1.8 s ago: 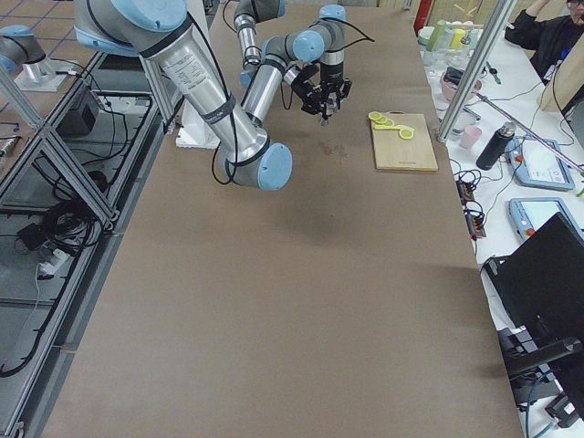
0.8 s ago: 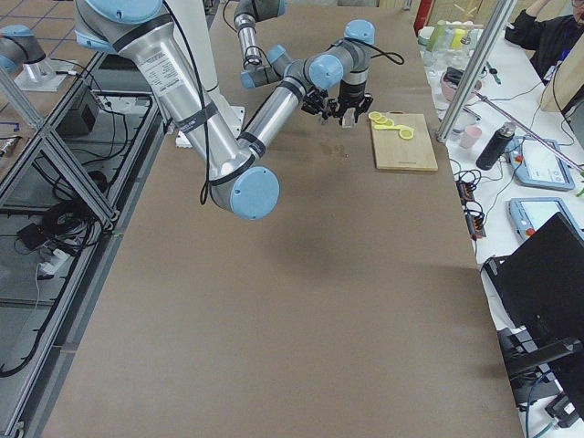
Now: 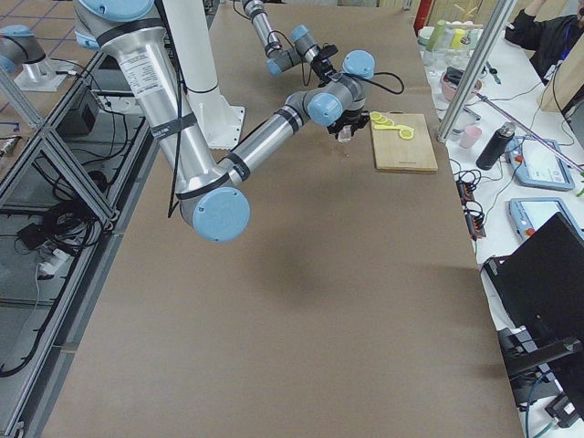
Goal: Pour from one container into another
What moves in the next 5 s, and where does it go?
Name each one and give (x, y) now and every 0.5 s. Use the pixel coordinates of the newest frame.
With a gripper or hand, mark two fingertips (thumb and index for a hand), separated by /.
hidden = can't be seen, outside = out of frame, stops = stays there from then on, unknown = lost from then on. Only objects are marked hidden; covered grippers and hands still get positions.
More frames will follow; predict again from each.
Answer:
steel jigger: hidden (342, 72) (336, 63) (330, 53) (335, 40) (337, 32) (329, 40) (322, 47) (318, 51) (314, 54) (311, 57)
small clear glass cup: (344, 133) (346, 147) hidden hidden hidden hidden hidden hidden hidden hidden hidden
human hand: outside (554, 19)/(549, 26) (565, 20)/(565, 21) (578, 21)/(582, 15) (577, 20)/(582, 14) (576, 20)/(582, 14) stops
robot's left gripper: (346, 94)/(343, 96) (349, 78)/(345, 80) (337, 62)/(334, 63) (336, 56)/(332, 58) (344, 41)/(341, 43) (344, 30)/(342, 32) (337, 38)/(335, 40) (327, 49)/(325, 51) (324, 51)/(324, 53) (320, 54)/(320, 56) (317, 56)/(316, 59)
robot's right gripper: (337, 137)/(351, 134) (338, 149)/(352, 147) (345, 167)/(358, 166) (339, 184)/(352, 183) (335, 203)/(348, 201) (343, 213)/(357, 213) (354, 212)/(367, 214) (353, 206)/(367, 209) (345, 210)/(358, 212) (339, 217)/(352, 219) (335, 221)/(349, 223)

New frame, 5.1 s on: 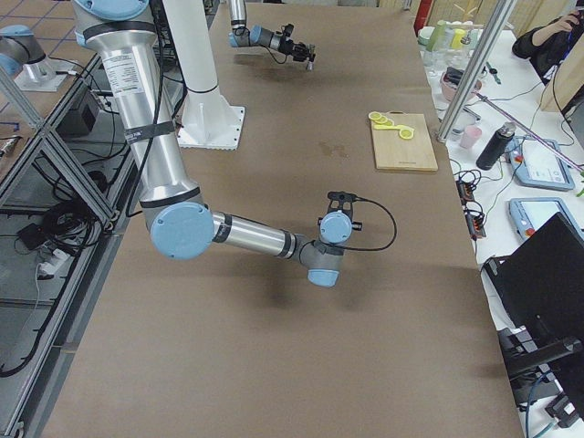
human hand: (571, 21)/(578, 15) (570, 20)/(577, 14) (575, 18)/(580, 12) (579, 16)/(582, 9) outside outside outside outside (569, 31)/(572, 28) (545, 62)/(541, 61) (533, 74)/(526, 75)
robot's left gripper: (316, 56)/(315, 60) (315, 54)/(313, 61) (311, 44)/(306, 53) (315, 38)/(309, 44) (325, 28)/(320, 34) (335, 18)/(334, 26) (326, 4)/(332, 11) outside outside stops
robot's right gripper: (335, 222)/(348, 223) (334, 222)/(347, 224) (333, 223)/(346, 224) (332, 222)/(345, 224) (327, 221)/(351, 223) (328, 217)/(353, 220) (332, 210)/(357, 214) (354, 199)/(379, 209) (376, 209)/(398, 227) (377, 243)/(391, 269) (362, 258)/(367, 287)

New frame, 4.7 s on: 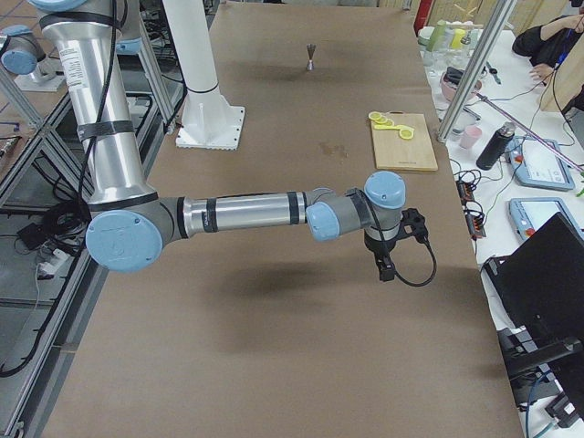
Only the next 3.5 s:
human hand: (536, 73)/(529, 73) (532, 75)/(524, 77) (528, 77)/(519, 80) (527, 78)/(516, 82) (527, 78)/(516, 82) (527, 78)/(516, 82) (531, 77)/(522, 81) (536, 75)/(529, 80)
robot's right gripper: (373, 250)/(383, 278) (354, 259)/(357, 288) (347, 252)/(344, 280) (324, 267)/(319, 297) (316, 276)/(310, 305) stops

